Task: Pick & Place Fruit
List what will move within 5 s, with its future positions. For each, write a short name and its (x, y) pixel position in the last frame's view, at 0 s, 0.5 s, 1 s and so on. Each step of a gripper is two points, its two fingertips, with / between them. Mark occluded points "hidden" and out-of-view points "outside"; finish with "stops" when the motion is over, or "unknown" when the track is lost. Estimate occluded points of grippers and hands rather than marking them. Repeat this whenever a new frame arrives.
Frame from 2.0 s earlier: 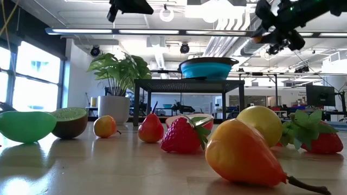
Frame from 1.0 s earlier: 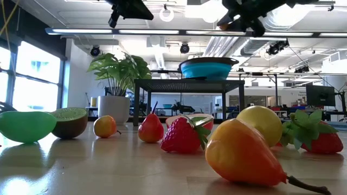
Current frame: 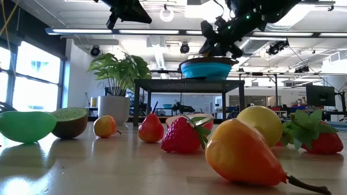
robot's left gripper: (151, 22)/(151, 22) (151, 27)/(151, 26) (150, 28)/(150, 28) (150, 28)/(150, 28) (150, 28)/(150, 28) (150, 29)/(150, 28) (152, 26)/(152, 26) (151, 25)/(152, 25) (143, 19)/(143, 19) (116, 28)/(117, 28) (74, 54)/(75, 54)
robot's right gripper: (200, 53)/(204, 55) (204, 58)/(208, 60) (207, 64)/(211, 66) (204, 60)/(208, 62) (203, 59)/(209, 63) (204, 40)/(210, 45) (209, 20)/(212, 26) (215, 19)/(215, 21) (219, 3)/(219, 3) stops

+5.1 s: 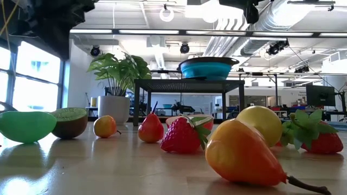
robot's left gripper: (67, 58)/(68, 58) (67, 66)/(67, 66) (60, 72)/(68, 71) (51, 75)/(75, 72) (51, 81)/(78, 80) (43, 109)/(73, 107) (39, 110)/(69, 108) (45, 116)/(76, 114) (42, 126)/(74, 125) (43, 128)/(72, 126) (49, 128)/(67, 127)
robot's right gripper: (219, 2)/(219, 2) (219, 6)/(219, 7) (220, 12)/(220, 13) stops

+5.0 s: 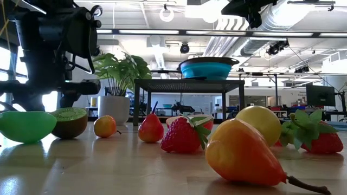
small red-orange fruit: hidden hidden hidden hidden (65, 108) (81, 89) (90, 73) (95, 55) (98, 19) hidden hidden
robot's left gripper: (49, 128)/(67, 127) (49, 128)/(66, 127) (47, 129)/(60, 129) (48, 128)/(61, 128) (58, 115)/(70, 114) (76, 97)/(88, 94) (91, 83)/(101, 80) (93, 62)/(102, 56) (97, 28)/(104, 19) outside outside
robot's right gripper: (220, 13)/(220, 13) (221, 15)/(222, 16) (221, 15)/(222, 16) (221, 15)/(222, 16) (221, 15)/(222, 16) (221, 15)/(221, 15) (221, 15)/(221, 15) (221, 13)/(221, 13) (220, 9)/(220, 10) outside outside

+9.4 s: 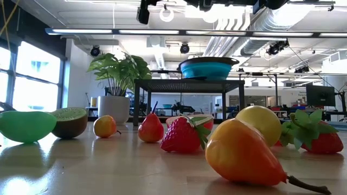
robot's left gripper: outside outside (181, 2)/outside outside outside outside (129, 17)/(129, 17) stops
robot's right gripper: outside outside outside outside (192, 12)/(195, 15) (200, 23)/(202, 26) (206, 49)/(209, 51) (211, 64)/(214, 65) (209, 61)/(214, 63) (207, 22)/(208, 25) outside

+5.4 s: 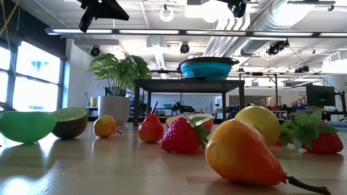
robot's left gripper: (129, 18)/(129, 18) (129, 18)/(129, 18) (129, 18)/(129, 18) (127, 15)/(127, 15) (128, 2)/(128, 2) outside outside outside outside outside outside

